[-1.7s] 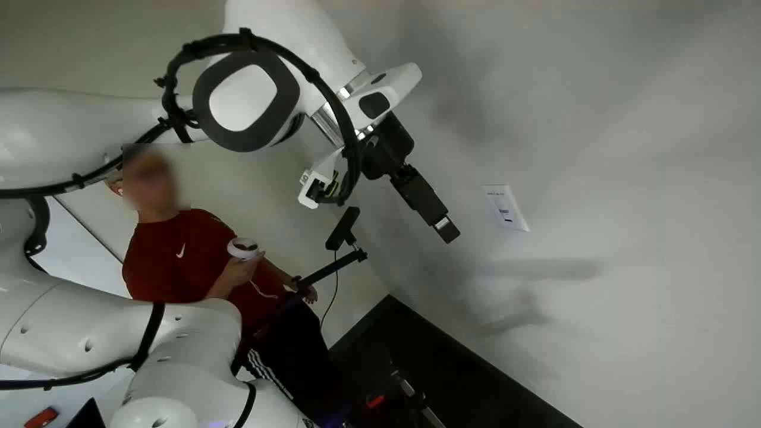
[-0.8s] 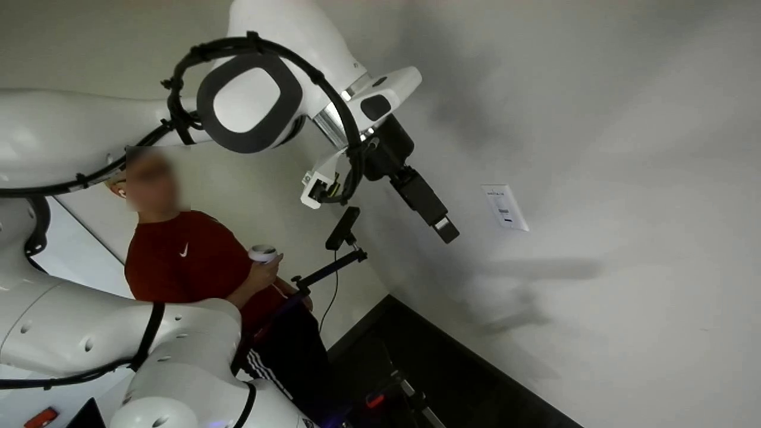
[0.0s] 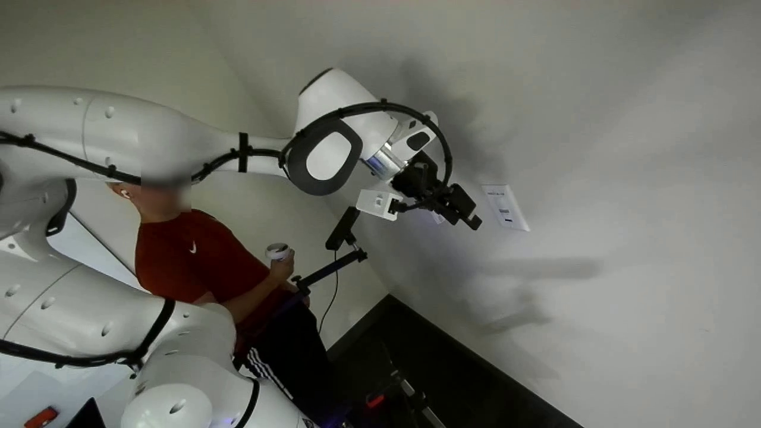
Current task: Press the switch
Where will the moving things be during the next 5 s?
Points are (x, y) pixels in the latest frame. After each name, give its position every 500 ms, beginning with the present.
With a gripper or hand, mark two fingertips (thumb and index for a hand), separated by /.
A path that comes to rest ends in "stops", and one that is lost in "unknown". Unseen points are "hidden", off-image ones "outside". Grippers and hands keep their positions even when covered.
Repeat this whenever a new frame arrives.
hand on the left: (279, 256)/(293, 251) (265, 254)/(280, 255) (263, 266)/(276, 271) (274, 279)/(286, 285) (284, 286)/(294, 292) (284, 288)/(292, 294) (260, 271)/(272, 275) stops
gripper: (478, 225)/(458, 221) (473, 227)/(470, 226) (472, 227)/(472, 227) (471, 225)/(471, 225) (469, 221)/(469, 221) (486, 224)/(486, 224) (502, 232)/(502, 232) (501, 231)/(501, 231) (500, 221)/(500, 221) stops

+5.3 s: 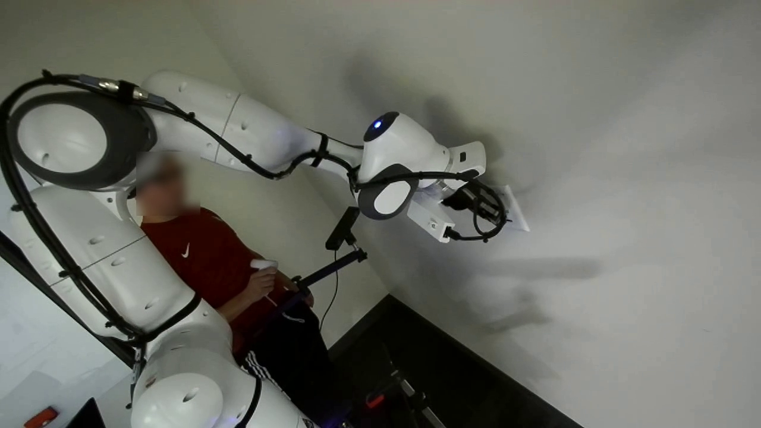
hand on the left: (264, 267)/(277, 271) (267, 266)/(280, 268) (263, 264)/(277, 266) (260, 263)/(274, 265) (263, 263)/(276, 265) (265, 262)/(278, 263) (263, 261)/(277, 262) (260, 259)/(275, 261) (247, 255)/(262, 256) stops

